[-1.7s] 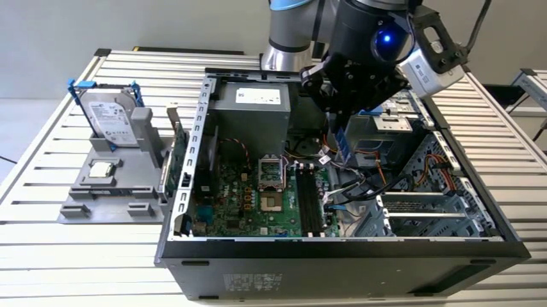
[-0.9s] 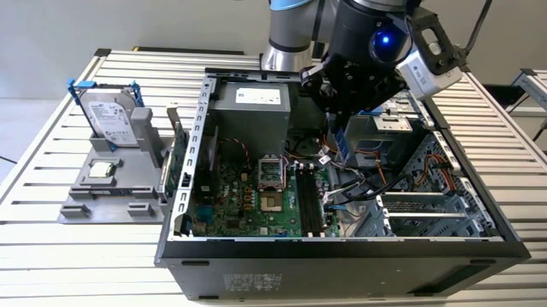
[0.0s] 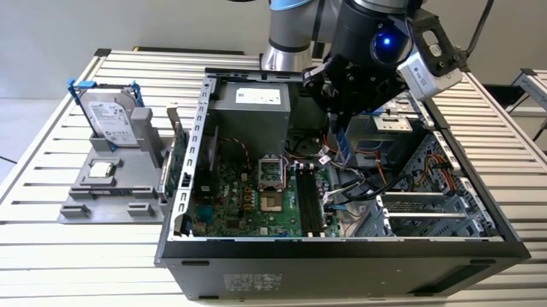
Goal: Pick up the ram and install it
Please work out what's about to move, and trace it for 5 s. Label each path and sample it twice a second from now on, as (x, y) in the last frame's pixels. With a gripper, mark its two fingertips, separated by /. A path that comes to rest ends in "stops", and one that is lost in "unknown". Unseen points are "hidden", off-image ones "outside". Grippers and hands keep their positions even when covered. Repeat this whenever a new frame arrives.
gripper: (338, 129)/(338, 129) (338, 131)/(338, 131) (337, 132)/(337, 132) (337, 132)/(337, 132) (337, 133)/(337, 133) (337, 134)/(337, 134) (336, 135)/(336, 135) (336, 136)/(336, 136) stops

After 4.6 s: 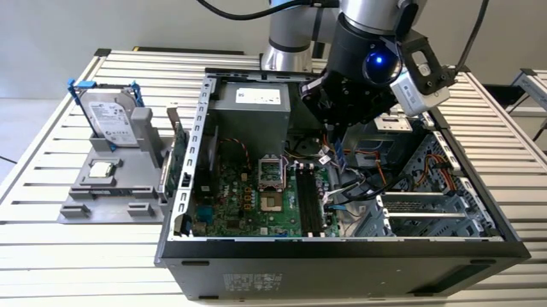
blue RAM stick: (336, 144) (336, 146) (335, 147) (335, 148) (335, 149) (334, 151) (334, 153) (333, 155) stops
gripper: (335, 139)/(335, 139) (334, 140)/(334, 140) (334, 141)/(334, 141) (334, 142)/(334, 142) (334, 142)/(334, 142) (333, 144)/(333, 144) (333, 146)/(333, 146) (332, 147)/(332, 147) stops

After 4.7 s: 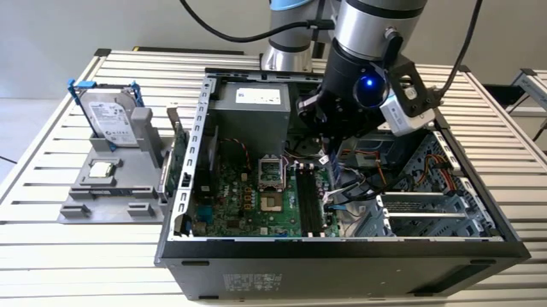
blue RAM stick: (332, 157) (331, 158) (331, 158) (331, 159) (331, 160) (331, 163) (330, 165) (330, 166) (330, 168) stops
gripper: (331, 150)/(331, 150) (331, 151)/(331, 151) (331, 151)/(331, 151) (330, 152)/(330, 152) (330, 154)/(330, 154) (330, 156)/(330, 156) (330, 158)/(330, 158) (329, 159)/(329, 159) (329, 161)/(329, 161) stops

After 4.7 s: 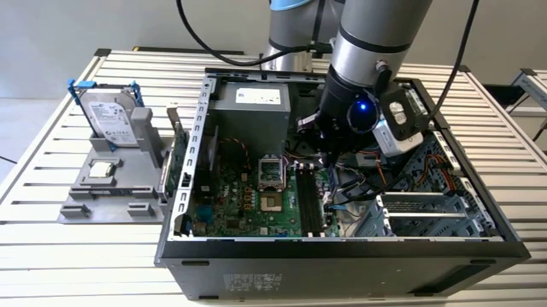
blue RAM stick: (329, 171) (329, 172) (328, 174) (328, 176) (327, 178) (327, 180) (327, 182) (326, 183) (325, 185) stops
gripper: (329, 163)/(329, 163) (328, 165)/(328, 165) (328, 167)/(328, 167) (328, 169)/(328, 169) (327, 171)/(327, 171) (327, 172)/(327, 172) (326, 175)/(326, 175) (326, 177)/(326, 177) (325, 178)/(325, 178) stops

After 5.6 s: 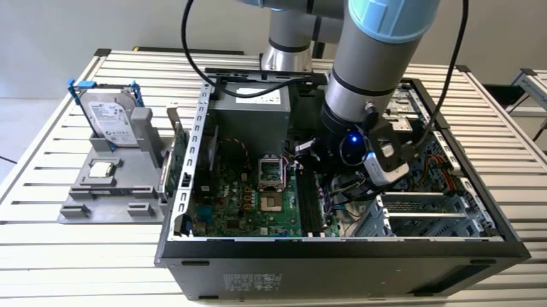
blue RAM stick: (324, 189) (324, 191) (324, 192) (323, 194) (323, 196) (323, 197) (323, 199) stops
gripper: (325, 183)/(325, 183) (324, 184)/(324, 184) (324, 185)/(324, 185) (323, 187)/(323, 187) (323, 189)/(323, 189) (323, 191)/(323, 191) (323, 192)/(323, 192) stops

